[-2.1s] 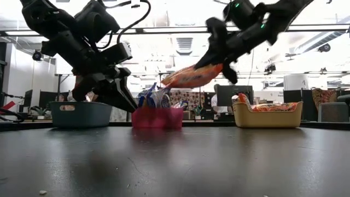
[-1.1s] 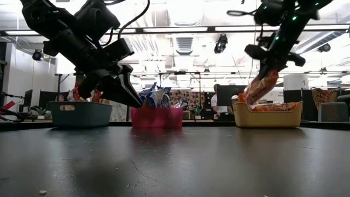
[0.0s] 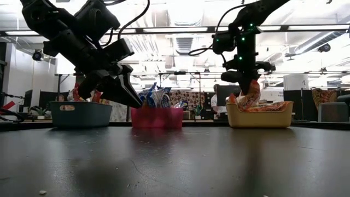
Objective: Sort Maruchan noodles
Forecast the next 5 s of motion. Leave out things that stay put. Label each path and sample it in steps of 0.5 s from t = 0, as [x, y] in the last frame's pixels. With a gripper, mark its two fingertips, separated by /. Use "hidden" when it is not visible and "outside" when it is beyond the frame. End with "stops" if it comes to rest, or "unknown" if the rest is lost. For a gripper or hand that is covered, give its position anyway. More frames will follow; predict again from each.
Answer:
orange Maruchan noodle packet: [249, 96] [249, 96] [252, 98] [254, 100] stops
left gripper: [138, 108]/[142, 104] [138, 108]/[142, 104] [139, 108]/[143, 104] [139, 107]/[143, 103] [139, 95]/[143, 91] [140, 56]/[144, 53] outside outside outside [77, 16]/[80, 14] [79, 20]/[81, 18]
right gripper: [244, 95]/[251, 92] [244, 94]/[252, 92] [241, 96]/[254, 95] [237, 98]/[255, 98] [243, 86]/[252, 86] [242, 68]/[246, 69] [241, 59]/[244, 61] [243, 57]/[245, 59] [246, 55]/[247, 57] [254, 42]/[255, 44] [266, 29]/[267, 31]

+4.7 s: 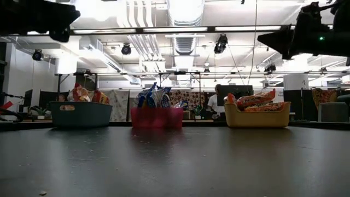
left gripper: [77, 16]/[80, 14] [80, 24]/[83, 21] [82, 29]/[85, 26] [85, 34]/[87, 31] [86, 38]/[89, 36] stops
right gripper: [257, 37]/[258, 39] [272, 24]/[273, 26] [270, 35]/[270, 37] [267, 47]/[268, 49] [265, 56]/[266, 58] stops

